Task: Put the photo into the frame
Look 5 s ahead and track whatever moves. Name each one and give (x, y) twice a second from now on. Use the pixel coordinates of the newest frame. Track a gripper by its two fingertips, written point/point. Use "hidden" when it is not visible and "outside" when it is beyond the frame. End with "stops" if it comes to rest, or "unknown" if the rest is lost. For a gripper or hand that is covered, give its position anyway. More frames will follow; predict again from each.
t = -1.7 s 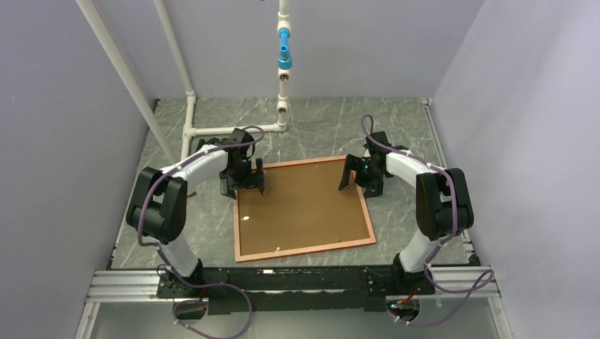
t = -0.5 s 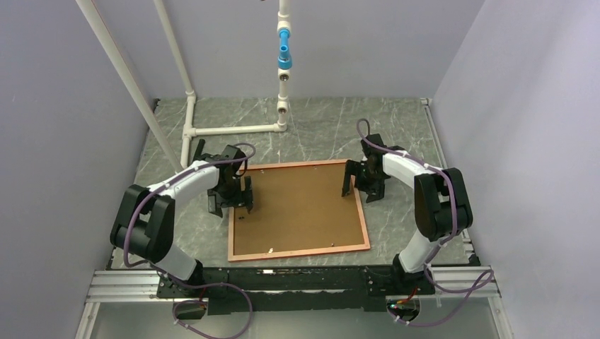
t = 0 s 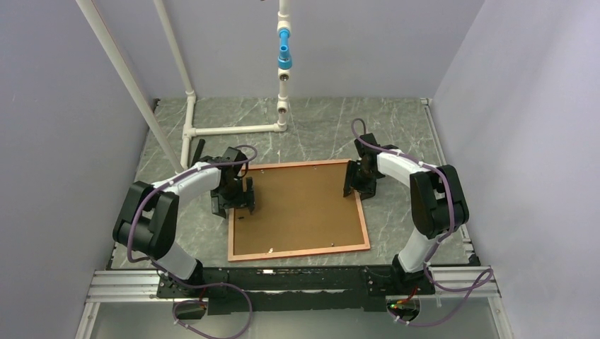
robot's right gripper: (346, 195)/(360, 199) (343, 193)/(361, 197) (352, 193)/(358, 195) (357, 193)/(363, 194) stops

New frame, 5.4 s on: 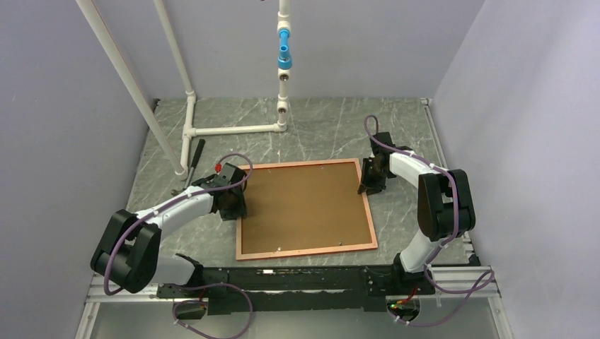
red picture frame with brown backing: (303, 207) (303, 207) (302, 208) (302, 208) (302, 208) (301, 207) (295, 204) (289, 205) (284, 206) (282, 199) (280, 192)
robot's left gripper: (236, 218)/(244, 216) (235, 222)/(240, 221) (227, 227)/(245, 223) (230, 221)/(246, 216) (237, 217)/(240, 216) (236, 216)/(240, 215) (224, 191)/(248, 183) (215, 196)/(242, 192) (240, 201)/(266, 207) (257, 207)/(280, 223) (272, 218)/(291, 241)
robot's right gripper: (360, 193)/(366, 194) (360, 193)/(365, 194) (359, 193)/(365, 194) (359, 193)/(365, 194) (359, 193)/(364, 194) (358, 193)/(364, 194) (352, 194)/(357, 196) (339, 200)/(357, 203) (343, 223)/(350, 224) (345, 218)/(347, 218) (343, 199)/(345, 200)

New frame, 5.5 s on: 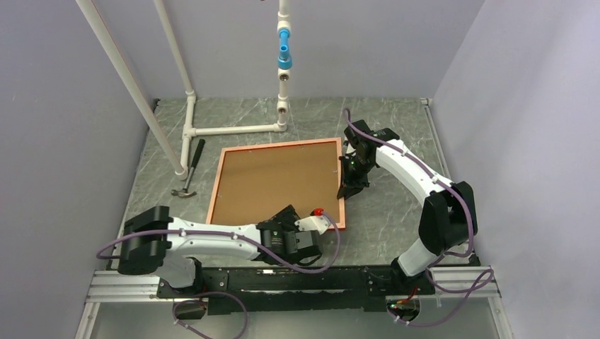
red picture frame with brown backing: (278, 184) (276, 181) (272, 176) (271, 184) (271, 184) (271, 182) (272, 177) (271, 169) (268, 170) (265, 171) (263, 169)
robot's left gripper: (276, 222)/(294, 245) (271, 214)/(285, 228) (268, 206)/(271, 209) (262, 194)/(267, 197) (262, 192)/(282, 206) (261, 189)/(283, 203) (267, 189)/(283, 210) (284, 202)/(294, 227) (281, 197)/(288, 213) (280, 194)/(282, 200) (280, 182)/(283, 189)
robot's right gripper: (341, 197)/(343, 197) (338, 196)/(340, 197) (332, 194)/(336, 195) (327, 194)/(344, 198) (321, 218)/(336, 221) (324, 225)/(325, 225) (333, 199)/(335, 199) (334, 190)/(336, 190) (333, 192)/(335, 193) (328, 187)/(334, 188) (336, 137)/(356, 141)

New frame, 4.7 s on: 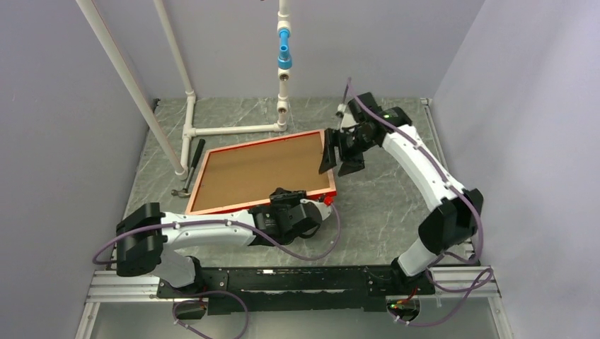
red picture frame with brown backing: (263, 171) (263, 168) (263, 166) (262, 166) (261, 170) (257, 175) (252, 177) (251, 178) (256, 192) (262, 194) (268, 195)
robot's left gripper: (280, 189)/(282, 195) (276, 183)/(279, 189) (269, 183)/(272, 190) (268, 183)/(272, 190) (268, 185)/(272, 192) (266, 177)/(272, 189) (269, 146)/(295, 175) (261, 144)/(290, 172) (259, 146)/(289, 172) (269, 157)/(297, 177) (260, 168)/(287, 180)
robot's right gripper: (321, 171)/(338, 174) (339, 137)/(358, 134) (343, 153)/(362, 123) (330, 177)/(328, 142) (311, 189)/(305, 169) (308, 180)/(306, 172) (309, 176)/(307, 168) (312, 175)/(311, 167) (326, 168)/(326, 162) (329, 172)/(330, 170) (337, 171)/(342, 170)

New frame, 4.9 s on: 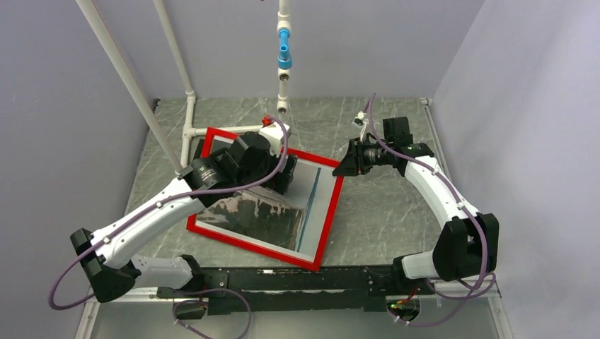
red picture frame with brown backing: (265, 196) (281, 198) (292, 201) (293, 201) (293, 201) (293, 201) (298, 196) (302, 192) stops
robot's left gripper: (265, 164)/(292, 178) (234, 176)/(261, 181) (217, 183)/(244, 182) (219, 193)/(245, 191) (218, 201)/(243, 197) (226, 207)/(249, 202) (228, 208)/(251, 202) (238, 211)/(260, 206) (237, 212)/(261, 208) (228, 173)/(252, 175) (202, 165)/(231, 169)
robot's right gripper: (335, 172)/(338, 170) (348, 172)/(357, 171) (357, 174)/(365, 173) (352, 157)/(376, 153) (354, 172)/(377, 177) (344, 204)/(365, 215) (339, 201)/(359, 213) (345, 186)/(366, 196) (348, 186)/(370, 196) (364, 161)/(389, 168) (374, 161)/(402, 164)

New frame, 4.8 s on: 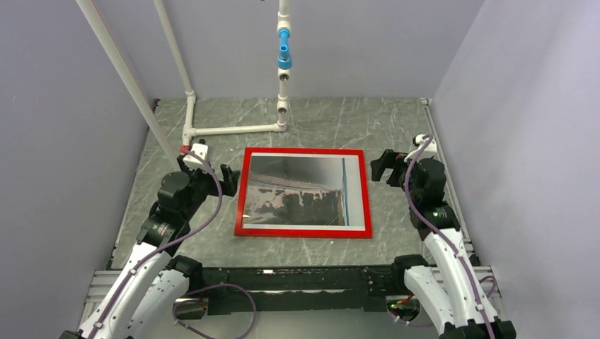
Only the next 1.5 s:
robot's left gripper: (211, 164)/(238, 170) (195, 171)/(224, 174) (188, 173)/(216, 175) (183, 165)/(210, 165)
robot's right gripper: (373, 161)/(400, 164) (379, 172)/(406, 177) (384, 173)/(411, 178) (382, 164)/(408, 168)

